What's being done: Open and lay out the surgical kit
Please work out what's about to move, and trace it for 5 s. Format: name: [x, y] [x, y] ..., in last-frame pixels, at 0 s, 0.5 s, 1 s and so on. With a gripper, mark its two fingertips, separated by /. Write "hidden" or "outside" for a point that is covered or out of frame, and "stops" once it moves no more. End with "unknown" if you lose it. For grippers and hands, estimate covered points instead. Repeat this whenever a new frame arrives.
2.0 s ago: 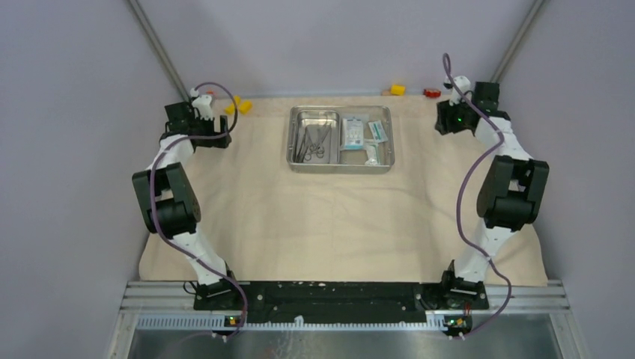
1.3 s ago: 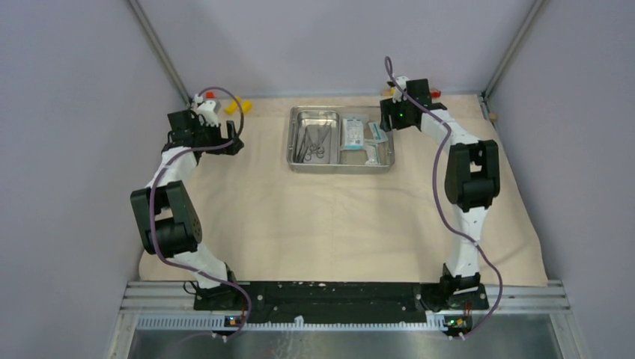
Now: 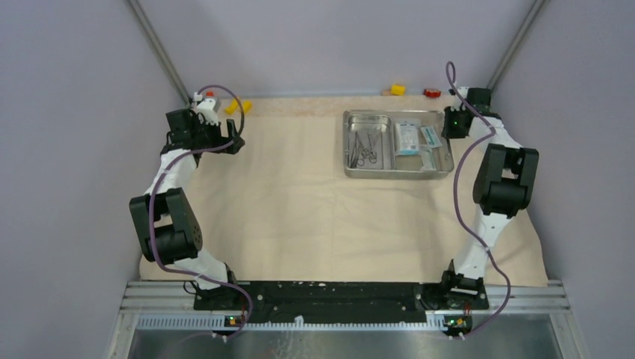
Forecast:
large metal tray holding instrument pan: [398, 144] [409, 144] [417, 145] stops
large blue and white pouch: [407, 138] [418, 138] [425, 138] stops
small white gauze packet: [428, 159] [439, 158] [446, 158] stops
small teal-striped packet: [431, 137] [441, 136] [446, 135] stops
robot's left gripper: [222, 139]/[244, 142] [222, 139]/[244, 142] [222, 139]/[244, 143] [221, 142]/[244, 146] [216, 141]/[240, 146] [212, 146]/[236, 151] [208, 146]/[232, 151] [203, 148]/[228, 152] [202, 150]/[227, 155] [202, 147]/[227, 154] [208, 160]/[231, 167]
robot's right gripper: [444, 135]/[447, 135] [460, 136]/[463, 136] [461, 134]/[464, 134] [457, 139]/[473, 140] [437, 181]/[446, 171] [416, 242]/[416, 234] [417, 253]/[415, 246] [419, 254]/[415, 248] [430, 260]/[426, 255] [450, 238]/[450, 232] [462, 253]/[463, 249]

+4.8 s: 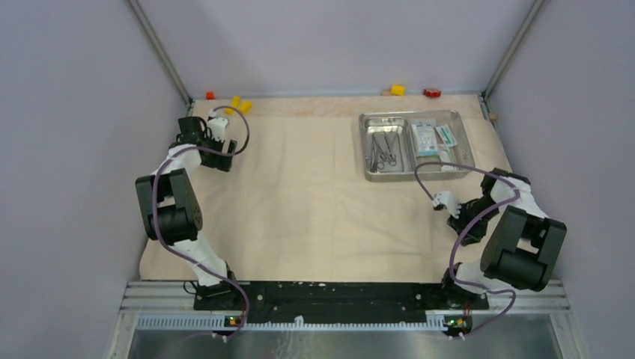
robot's left gripper: [208, 159]/[231, 166] [206, 159]/[230, 169] [204, 161]/[228, 171] [204, 163]/[227, 174] [204, 164]/[227, 175] [200, 161]/[224, 172] [202, 161]/[227, 170] [212, 150]/[236, 157] stops
robot's right gripper: [462, 244]/[463, 240] [467, 256]/[467, 252] [474, 261]/[475, 257] [484, 270]/[485, 263] [494, 275]/[497, 266] [509, 272]/[513, 261] [519, 216]/[529, 208] [498, 166]/[509, 163] [491, 152]/[503, 152] [489, 153]/[493, 153] [492, 152]/[493, 152]

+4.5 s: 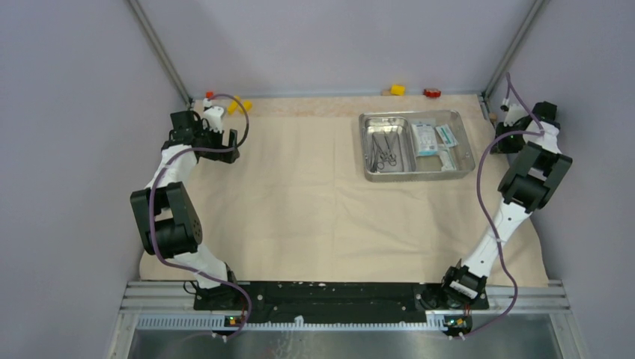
robot's left gripper: [216, 149]/[239, 155] [216, 149]/[239, 155] [216, 149]/[239, 155] [217, 150]/[239, 156] [216, 150]/[239, 156] [217, 155]/[240, 162] [218, 158]/[240, 166] [218, 160]/[241, 168] [216, 172]/[238, 182] [207, 166]/[232, 174] [222, 162]/[245, 168]
robot's right gripper: [490, 153]/[493, 153] [492, 152]/[493, 152] [493, 150]/[493, 150] [492, 147]/[493, 147] [490, 157]/[506, 156] [490, 198]/[503, 193] [487, 244]/[498, 239] [496, 256]/[508, 249] [496, 254]/[511, 244] [452, 173]/[469, 162] [423, 133]/[441, 127]

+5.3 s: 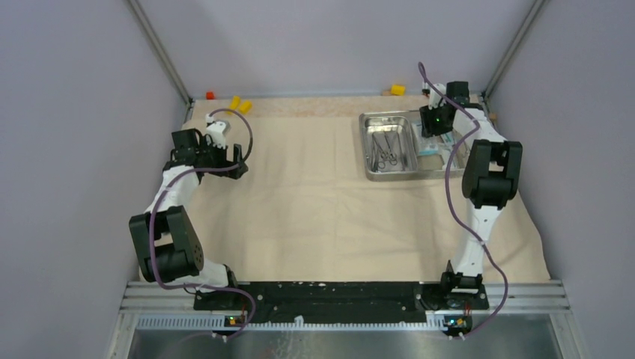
large blue and white pouch: [425, 138] [437, 164] [450, 190] [454, 209] [452, 215] stops
small white gauze packet: [447, 157] [447, 157] [447, 157] [447, 157] [447, 157] [447, 157] [447, 157] [448, 157] [451, 155] [456, 147] [445, 171]
robot's left gripper: [225, 163]/[247, 168] [225, 161]/[247, 167] [214, 158]/[238, 162] [214, 158]/[238, 162] [213, 156]/[238, 160] [216, 157]/[239, 160] [220, 157]/[243, 159] [221, 156]/[244, 159] [222, 156]/[244, 159] [222, 154]/[244, 157] [220, 151]/[243, 155]
robot's right gripper: [422, 135]/[432, 133] [429, 131]/[429, 130] [451, 172]/[452, 172] [453, 208]/[454, 208] [446, 214]/[458, 211] [454, 140]/[473, 136] [439, 148]/[454, 145] [443, 156]/[450, 154] [443, 153]/[448, 152] [450, 133]/[453, 132] [432, 184]/[434, 183]

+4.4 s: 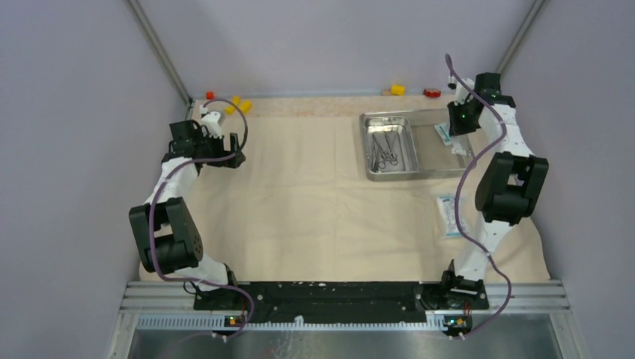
small white gauze packet: [457, 144] [447, 168] [436, 192] [427, 212] stops
robot's right gripper: [450, 135]/[453, 134] [436, 173]/[439, 173] [420, 205]/[421, 205] [422, 207]/[424, 206] [419, 207]/[426, 205] [426, 154]/[438, 151] [440, 131]/[452, 128] [444, 125]/[457, 120] [445, 122]/[458, 117] [441, 131]/[452, 126] [443, 132]/[446, 130]

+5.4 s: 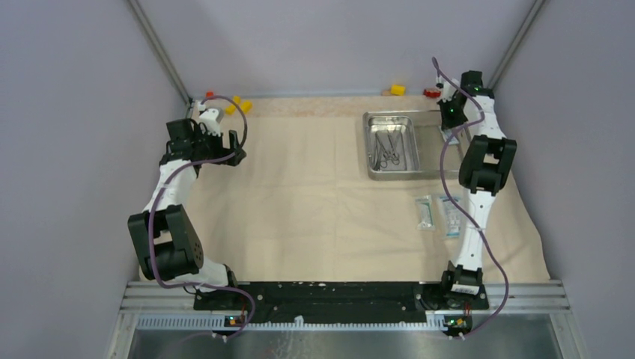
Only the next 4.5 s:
small teal-striped packet: [449, 134] [438, 143] [418, 177] [411, 205] [411, 211] stops
robot's left gripper: [223, 149]/[245, 154] [221, 148]/[244, 152] [212, 146]/[237, 150] [205, 148]/[231, 151] [205, 148]/[231, 151] [206, 149]/[232, 152] [207, 149]/[233, 153] [218, 147]/[242, 153] [227, 148]/[249, 156] [234, 150]/[254, 159]
robot's right gripper: [442, 130]/[443, 130] [437, 126]/[438, 126] [413, 174]/[414, 174] [407, 196]/[408, 196] [406, 205]/[407, 205] [403, 204]/[406, 204] [402, 187]/[406, 187] [399, 153]/[408, 151] [391, 136]/[399, 134] [390, 143]/[396, 142]

